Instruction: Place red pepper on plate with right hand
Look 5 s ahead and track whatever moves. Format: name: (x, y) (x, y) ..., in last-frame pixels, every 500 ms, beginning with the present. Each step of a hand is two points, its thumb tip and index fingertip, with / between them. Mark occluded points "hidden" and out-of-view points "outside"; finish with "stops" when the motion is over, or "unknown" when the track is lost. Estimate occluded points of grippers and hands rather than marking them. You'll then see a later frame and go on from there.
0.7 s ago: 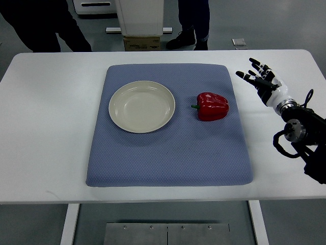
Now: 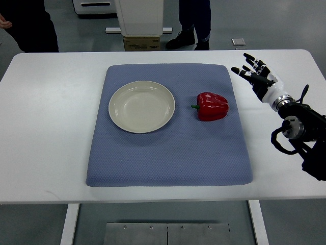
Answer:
five-fingered robot hand: (232, 69)/(244, 54) (231, 68)/(243, 53) (230, 67)/(241, 52) (230, 68)/(240, 52) (229, 66)/(239, 50) (216, 75)/(224, 52) (203, 87)/(203, 57) (199, 98)/(192, 65) (204, 107)/(193, 76) (210, 114)/(196, 83) (214, 118)/(199, 90)

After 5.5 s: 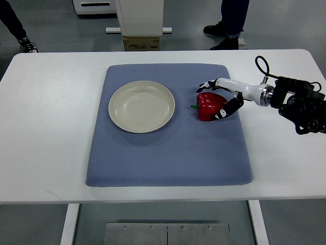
red bell pepper: (211, 107) (211, 107) (211, 106) (209, 94) (188, 84) (168, 85) (160, 86) (150, 94) (150, 102) (151, 105) (150, 106)
five-fingered robot hand: (211, 119)/(197, 92) (210, 119)/(197, 94) (210, 118)/(197, 93) (208, 105)/(196, 80) (186, 96)/(174, 70) (166, 96)/(154, 70) (158, 98)/(145, 71) (149, 106)/(136, 78) (148, 112)/(135, 83) (151, 110)/(137, 78) (156, 101)/(148, 67)

